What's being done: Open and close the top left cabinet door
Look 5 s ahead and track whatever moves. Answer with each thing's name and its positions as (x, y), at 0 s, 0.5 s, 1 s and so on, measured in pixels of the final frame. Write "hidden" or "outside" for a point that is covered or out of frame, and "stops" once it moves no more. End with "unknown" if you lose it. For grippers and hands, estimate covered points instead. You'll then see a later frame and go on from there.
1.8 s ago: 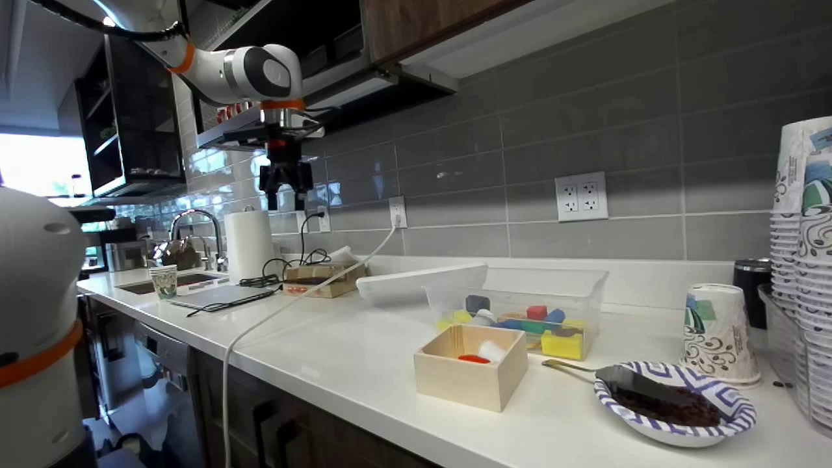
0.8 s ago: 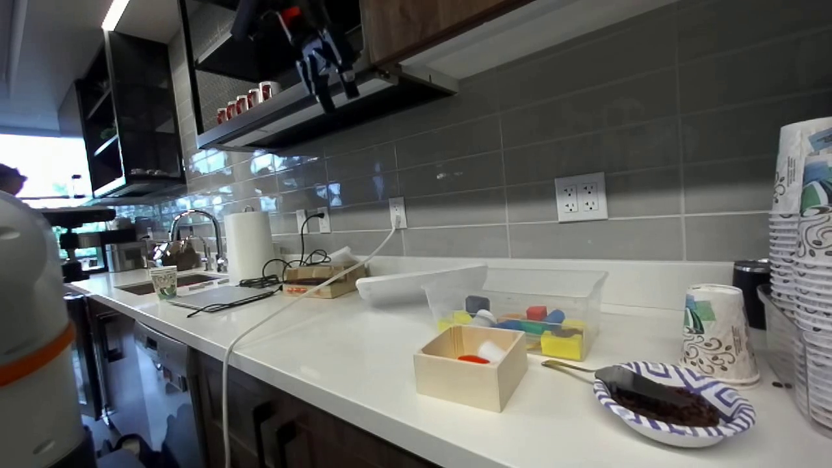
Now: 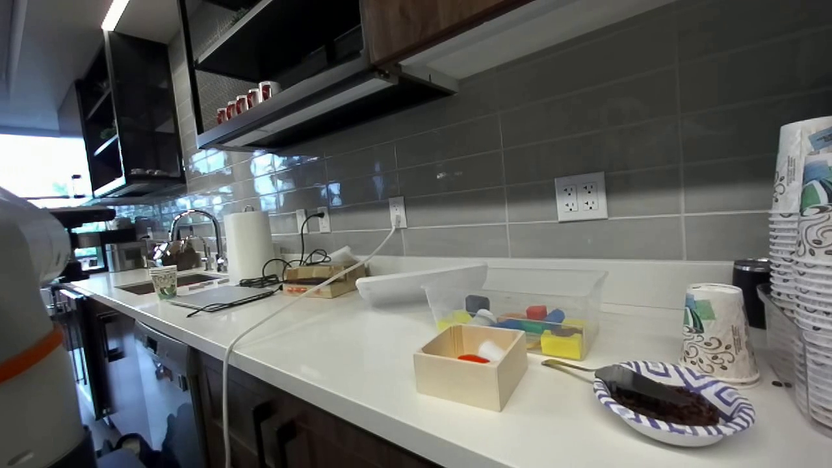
dark wooden cabinet door: (419, 21) (419, 21) (419, 21) (419, 21) (419, 21) (419, 21) (419, 21) (417, 21) (413, 21) (396, 21) (387, 22)

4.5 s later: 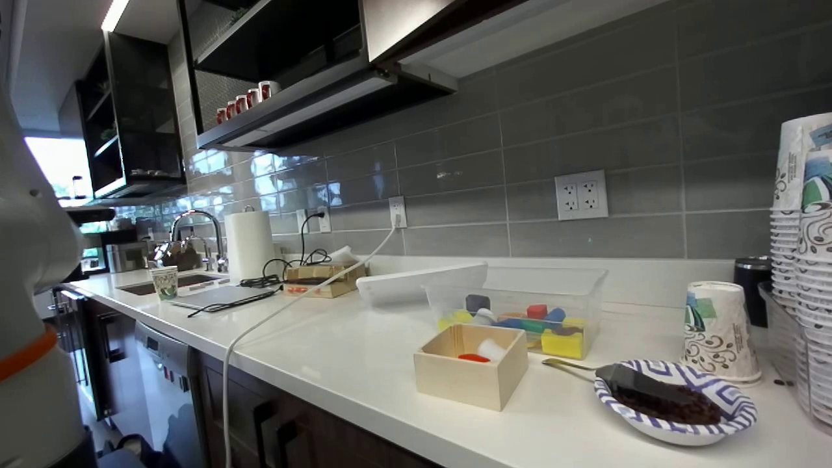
dark wooden cabinet door: (395, 21) (387, 22) (381, 22) (377, 25) (370, 27) stops

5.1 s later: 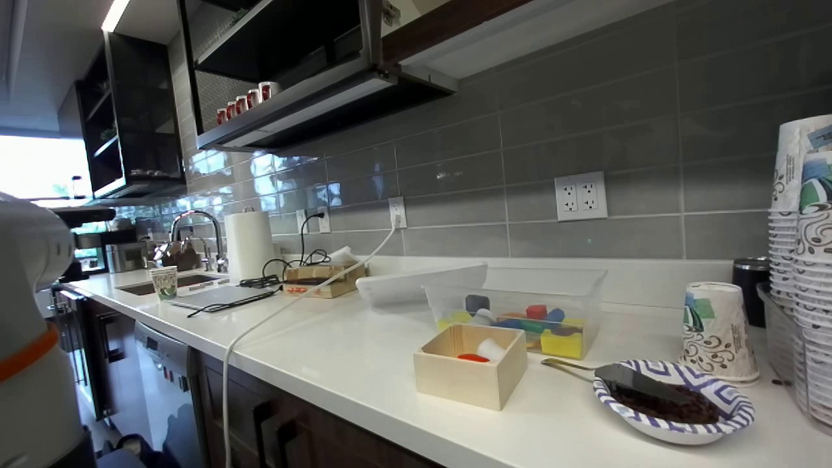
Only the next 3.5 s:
dark wooden cabinet door: (370, 27) (378, 24) (384, 22) (393, 21) (407, 21) (417, 21) stops

